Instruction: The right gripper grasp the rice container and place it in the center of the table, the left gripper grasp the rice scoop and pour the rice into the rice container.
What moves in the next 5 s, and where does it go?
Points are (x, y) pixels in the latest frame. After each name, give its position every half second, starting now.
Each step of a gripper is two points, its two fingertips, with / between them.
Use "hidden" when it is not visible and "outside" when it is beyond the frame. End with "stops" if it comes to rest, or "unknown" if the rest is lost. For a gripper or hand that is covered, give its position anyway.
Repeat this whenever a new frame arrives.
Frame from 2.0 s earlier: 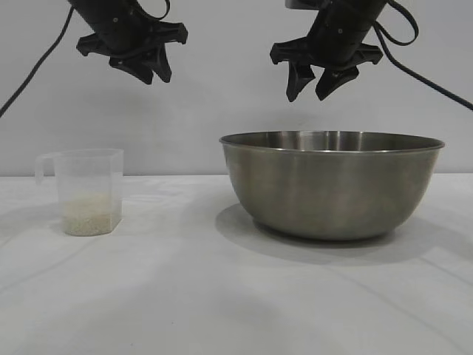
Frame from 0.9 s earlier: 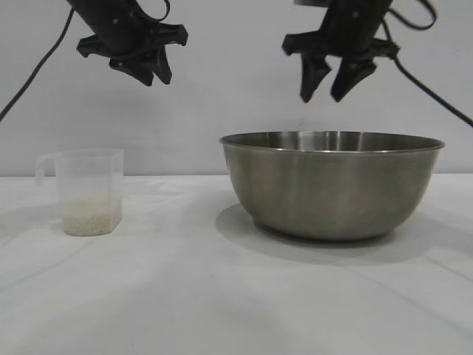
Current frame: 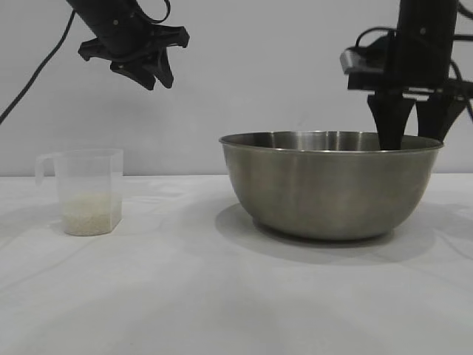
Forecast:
stainless steel bowl: (332, 184) (327, 183) (271, 189) stops
left gripper: (151, 89)/(169, 87) (152, 91)/(169, 89) (152, 91)/(169, 89) (151, 91)/(169, 89) (151, 92)/(169, 90) (150, 91)/(169, 90) (150, 90)/(169, 89) (147, 82)/(165, 80) (141, 68)/(160, 67) (132, 56)/(152, 54) (56, 59)/(80, 64)
right gripper: (390, 155)/(429, 154) (402, 169)/(409, 169) (353, 169)/(359, 169) (325, 108)/(376, 114) (389, 53)/(449, 55) outside outside outside outside outside outside

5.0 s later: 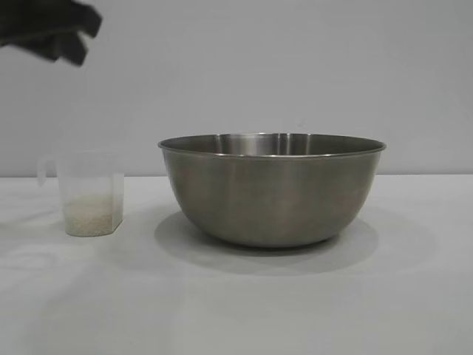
clear plastic measuring cup: (86, 192) (86, 192) (86, 192) (86, 192) (88, 189) (120, 151) (203, 48) (222, 100) (228, 104) (234, 108) (195, 65)
left gripper: (56, 59)/(80, 64) (18, 123)/(33, 102) (14, 189)/(24, 168) (23, 235)/(32, 217) (67, 200)/(74, 184) (123, 144)/(129, 133) (203, 16)/(209, 8) (259, 74)/(266, 66) (267, 78)/(275, 69) (275, 82)/(283, 73) (221, 54)/(230, 41)

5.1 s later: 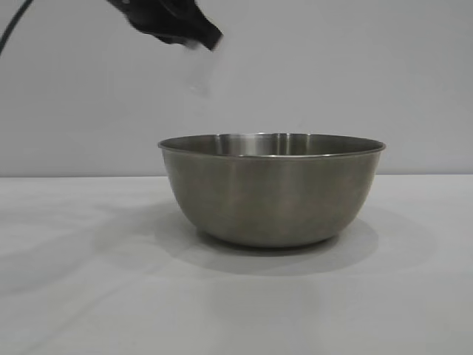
clear plastic measuring cup: (188, 58) (115, 83) (109, 156) (110, 189) stops
left gripper: (211, 49)/(220, 35) (108, 66)/(114, 51) (100, 140)/(106, 124) (97, 170)/(102, 154) (61, 209)/(60, 184) outside outside outside outside outside outside

